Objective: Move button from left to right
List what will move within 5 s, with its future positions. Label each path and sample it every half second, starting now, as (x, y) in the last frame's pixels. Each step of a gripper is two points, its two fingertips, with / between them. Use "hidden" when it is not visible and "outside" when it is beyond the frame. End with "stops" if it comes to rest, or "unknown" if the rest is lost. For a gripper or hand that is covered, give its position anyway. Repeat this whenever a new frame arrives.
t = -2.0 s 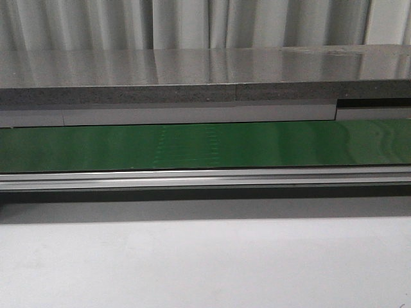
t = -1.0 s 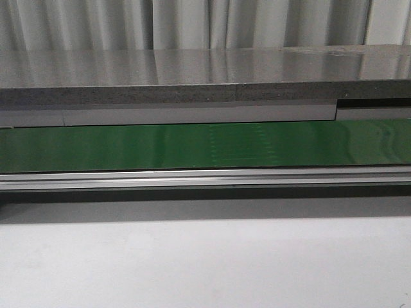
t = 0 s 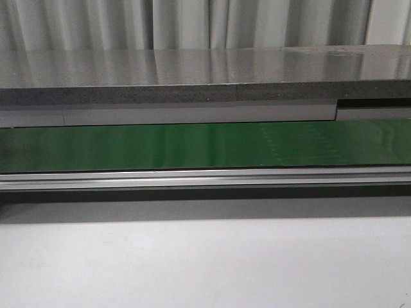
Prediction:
black push button with yellow cap: hidden hidden (1, 135) (12, 138) (39, 140) (72, 139) (102, 138) (134, 137) (164, 137) (195, 136) (227, 135)

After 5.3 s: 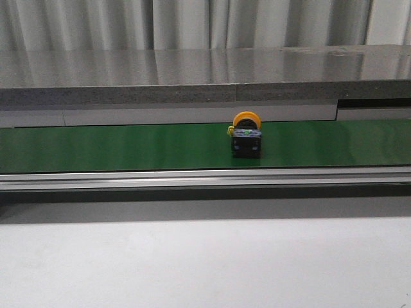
black push button with yellow cap: (246, 135) (277, 134) (307, 134) (338, 134) (368, 133) hidden hidden hidden hidden hidden hidden
robot's right gripper: outside outside (381, 80)/outside (355, 99)/(399, 103) (351, 139)/(392, 140) (358, 132)/(385, 133) outside outside outside outside outside

